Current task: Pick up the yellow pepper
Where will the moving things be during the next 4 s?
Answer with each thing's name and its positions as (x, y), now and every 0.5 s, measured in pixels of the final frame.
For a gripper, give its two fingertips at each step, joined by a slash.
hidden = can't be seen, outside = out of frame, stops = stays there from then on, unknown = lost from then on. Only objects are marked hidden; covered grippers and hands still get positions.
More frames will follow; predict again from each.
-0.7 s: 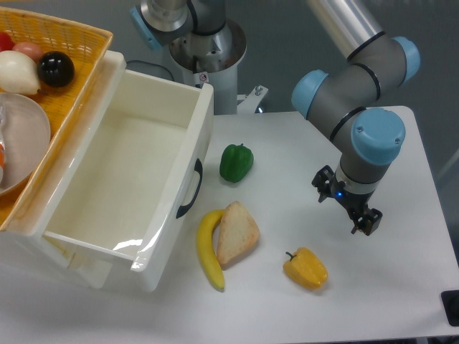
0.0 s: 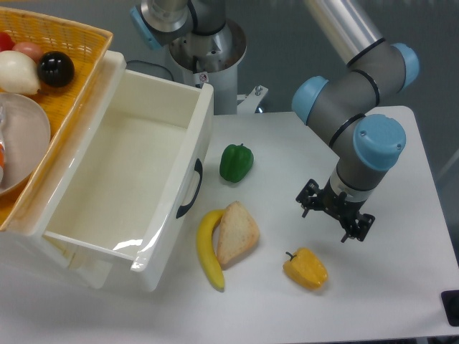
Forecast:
yellow bell pepper: (306, 269) (306, 269) (306, 269) (306, 270) (307, 272) (308, 273) (312, 272) (317, 254) (318, 234)
gripper: (342, 239)/(306, 215) (340, 236)/(299, 228) (333, 245)/(295, 255) (330, 250)/(296, 267) (328, 258)/(297, 278) (314, 265)/(296, 276) (314, 272)/(311, 274) (314, 254)/(310, 254) (328, 217)/(324, 215)

